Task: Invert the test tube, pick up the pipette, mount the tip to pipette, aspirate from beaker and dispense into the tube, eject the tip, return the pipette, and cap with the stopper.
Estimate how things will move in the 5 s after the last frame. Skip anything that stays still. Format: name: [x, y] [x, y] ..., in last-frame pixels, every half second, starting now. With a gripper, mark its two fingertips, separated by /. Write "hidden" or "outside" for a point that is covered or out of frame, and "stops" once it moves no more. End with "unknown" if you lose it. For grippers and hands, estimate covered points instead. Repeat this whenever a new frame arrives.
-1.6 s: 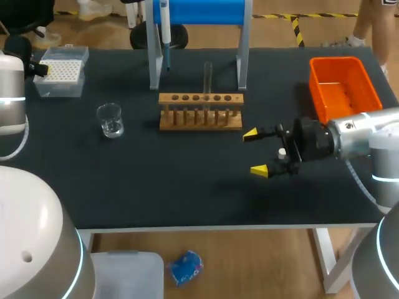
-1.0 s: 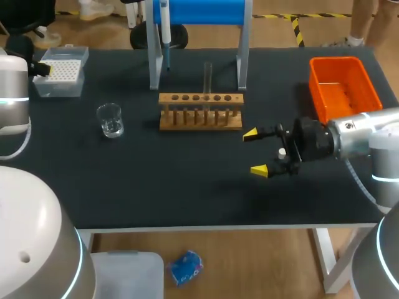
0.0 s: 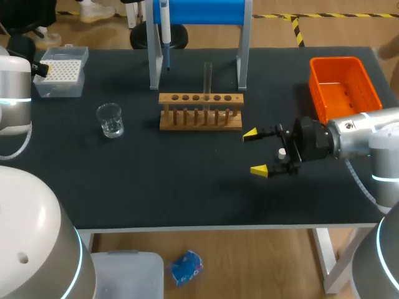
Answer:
translucent blue pipette tip: hidden hidden [48, 68] [49, 57] [72, 55] [99, 65] [121, 79] [143, 93] [173, 108] [194, 118] [202, 122]
robot's left gripper: [48, 67]/[50, 68] [47, 65]/[49, 66] [46, 60]/[48, 60] [42, 47]/[43, 48] [69, 42]/[70, 43] [110, 61]/[110, 63] [122, 64]/[123, 66] [142, 80]/[142, 82] [177, 101]/[178, 103] [199, 109]/[200, 111] [207, 113]/[208, 115]

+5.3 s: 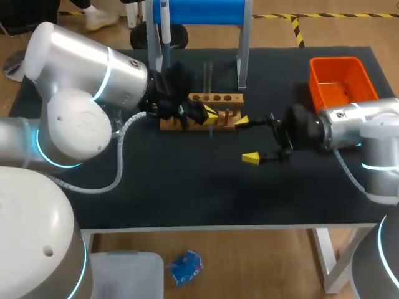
translucent blue pipette tip: [211, 126] [217, 129] [221, 129] [223, 128] [223, 128] [222, 128] [230, 132] [238, 135] [248, 137] [259, 134] [271, 132]
robot's left gripper: [215, 116]/[216, 118] [222, 119]/[222, 121] [226, 120]/[227, 122] [227, 120]/[228, 122] [227, 120]/[228, 122] [226, 119]/[227, 121] [202, 82]/[216, 100] [191, 75]/[211, 97] [183, 70]/[203, 90] [158, 51]/[183, 67] [160, 47]/[185, 61]
robot's right gripper: [240, 157]/[232, 129] [226, 149]/[218, 123] [219, 145]/[211, 122] [213, 138]/[209, 127] [211, 135]/[209, 129] [210, 133]/[209, 132] [214, 138]/[213, 136] [231, 144]/[231, 142] [235, 142]/[235, 141] [257, 137]/[256, 136] [261, 137]/[261, 136]

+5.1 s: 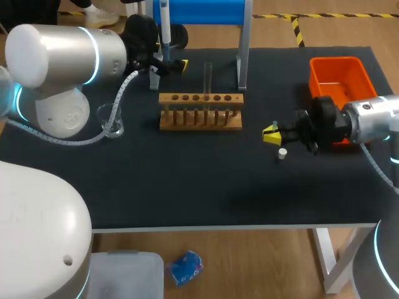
robot's left gripper: [161, 47]/[185, 61] [150, 29]/[176, 39] [152, 24]/[177, 30] [157, 24]/[182, 30] [153, 20]/[178, 27] [156, 21]/[178, 27] [157, 21]/[179, 25] [152, 21]/[180, 23] [153, 22]/[181, 23] [156, 21]/[179, 23] [158, 21]/[175, 22]

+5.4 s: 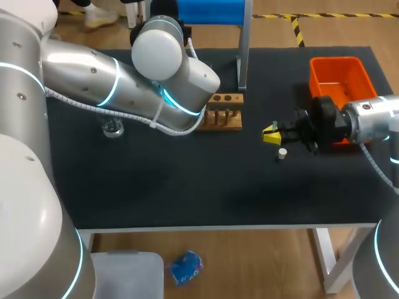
white and blue pipette: hidden hidden hidden hidden hidden hidden [171, 12] [173, 15] [178, 22] [183, 35] [184, 41]
robot's left gripper: [158, 19]/[175, 21] [160, 19]/[174, 20] [159, 19]/[173, 20] [159, 20]/[171, 21] [160, 18]/[167, 19] [159, 4]/[167, 5] outside outside [177, 8]/[184, 13] [186, 27]/[192, 33] [182, 34]/[188, 41]

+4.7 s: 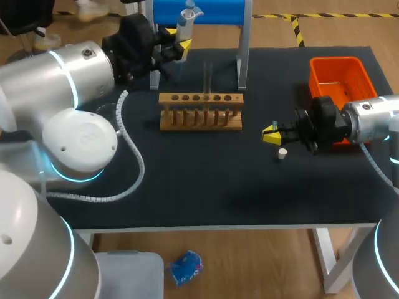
translucent blue pipette tip: [273, 131] [273, 131] [273, 131] [273, 131] [273, 131] [271, 131] [263, 130] [247, 128] [233, 124] [227, 122] [221, 119]
white and blue pipette: [183, 40] [185, 42] [216, 60] [226, 63] [231, 66] stops
robot's left gripper: [183, 33]/[190, 40] [185, 36]/[191, 43] [219, 52]/[223, 61] [230, 57]/[234, 65] [234, 59]/[238, 67] stops
robot's right gripper: [261, 137]/[261, 136] [261, 137]/[261, 136] [261, 137]/[261, 136] [261, 137]/[261, 136] [261, 137]/[261, 136] [261, 137]/[261, 136] [260, 137]/[260, 136] [235, 134]/[235, 132] [222, 130]/[222, 129] [217, 129]/[217, 127] [209, 124]/[208, 123]

